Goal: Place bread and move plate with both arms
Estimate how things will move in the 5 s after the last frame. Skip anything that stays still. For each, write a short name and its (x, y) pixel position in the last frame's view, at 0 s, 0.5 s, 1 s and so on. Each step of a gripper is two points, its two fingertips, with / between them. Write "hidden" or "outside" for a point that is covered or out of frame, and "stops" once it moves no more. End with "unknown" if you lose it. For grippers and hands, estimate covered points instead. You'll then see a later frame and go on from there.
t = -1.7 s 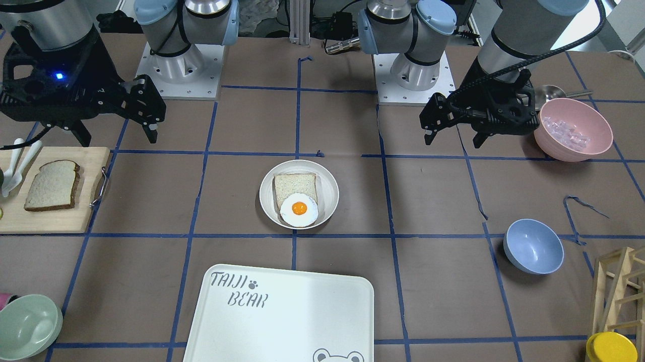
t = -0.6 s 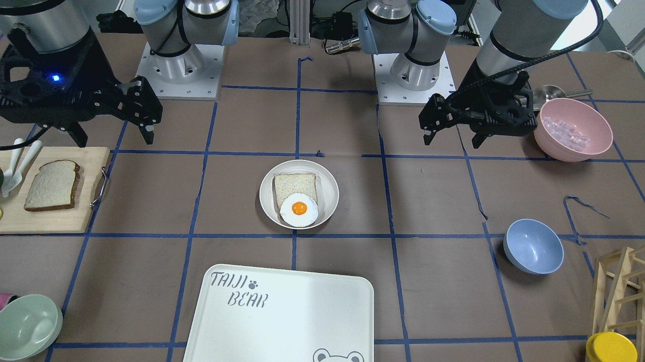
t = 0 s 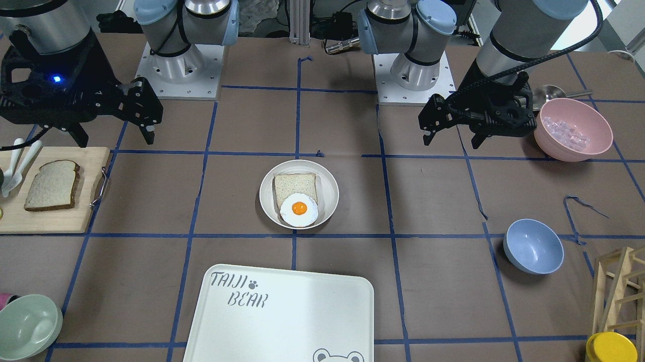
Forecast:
robot's right gripper: (149, 140)/(89, 143) (150, 141)/(90, 144) (160, 151)/(105, 153) (122, 185)/(75, 182) (75, 187)/(33, 187) (70, 180)/(50, 180) (79, 180)/(59, 180) (83, 179)/(62, 180) (83, 179)/(63, 179) (82, 179)/(65, 180) (73, 179)/(72, 179)

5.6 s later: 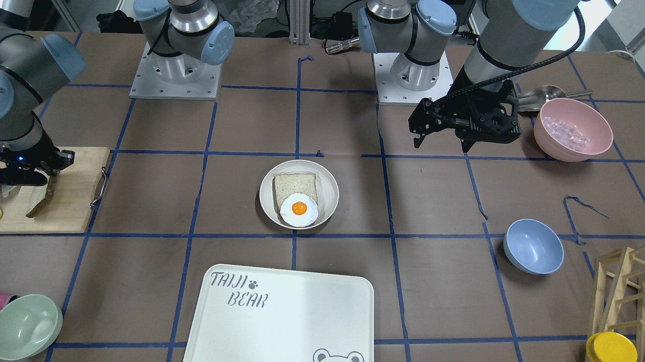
brown-crusted bread slice: (40, 193) (86, 193) (131, 194) (196, 194) (270, 194) (295, 195) (297, 196) stops
robot's left gripper: (461, 149)/(417, 145) (461, 149)/(417, 145) (465, 148)/(421, 145) (468, 148)/(423, 145) (467, 149)/(422, 146) (467, 150)/(422, 147) (468, 150)/(424, 147) (469, 150)/(424, 148) (466, 152)/(422, 150) (460, 159)/(418, 157) (420, 187)/(382, 182)
robot's right gripper: (55, 173)/(54, 173) (38, 163)/(37, 163) (107, 163)/(106, 163) (245, 167)/(244, 167) (306, 173)/(305, 172) (303, 172)/(302, 172) (304, 172)/(303, 172) (317, 178)/(288, 175) (244, 181)/(196, 182) (159, 162)/(102, 169) (140, 153)/(80, 160)

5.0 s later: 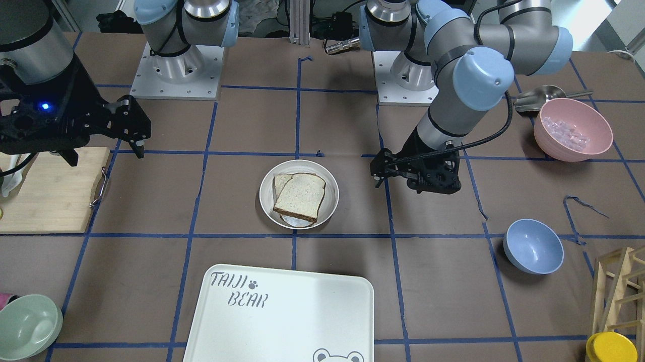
brown-crusted bread slice: (300, 197) (300, 197) (300, 197) (301, 197) (302, 197) (303, 203) (302, 217) (301, 231) (297, 271) (292, 314) (286, 321)
round white plate: (298, 194) (298, 194) (298, 194) (299, 194) (300, 194) (301, 200) (300, 215) (299, 230) (295, 271) (291, 316) (286, 323)
pale bread slice: (295, 191) (295, 191) (295, 191) (295, 191) (297, 192) (297, 198) (295, 213) (293, 227) (289, 267) (285, 311) (281, 319)
fried egg: (299, 209) (299, 209) (299, 209) (299, 209) (301, 210) (301, 217) (302, 233) (302, 250) (298, 293) (292, 339) (288, 347)
robot's left gripper: (416, 189)/(378, 184) (379, 207)/(344, 201) (357, 215)/(333, 211) (351, 209)/(328, 205) (347, 208)/(329, 205) (338, 209)/(336, 209) (337, 212)/(336, 212) (344, 229)/(342, 229) (346, 280)/(345, 279) (340, 326)/(338, 325) (333, 335)/(331, 334)
robot's right gripper: (140, 153)/(79, 160) (161, 141)/(102, 145) (171, 149)/(112, 153) (170, 151)/(112, 155) (169, 153)/(110, 157) (169, 156)/(110, 160) (167, 156)/(107, 160) (166, 157)/(106, 160) (165, 157)/(106, 160) (162, 158)/(102, 162) (150, 160)/(90, 163)

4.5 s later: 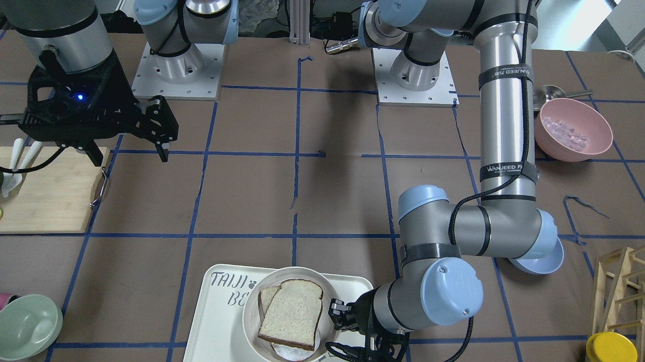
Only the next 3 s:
robot's left gripper: (340, 324)/(339, 323) (334, 335)/(331, 334) (347, 335)/(321, 325) (389, 314)/(346, 301) (441, 253)/(393, 244) (454, 195)/(408, 193) (456, 176)/(411, 177)
robot's right gripper: (163, 158)/(103, 161) (150, 160)/(90, 163) (151, 158)/(91, 161) stops

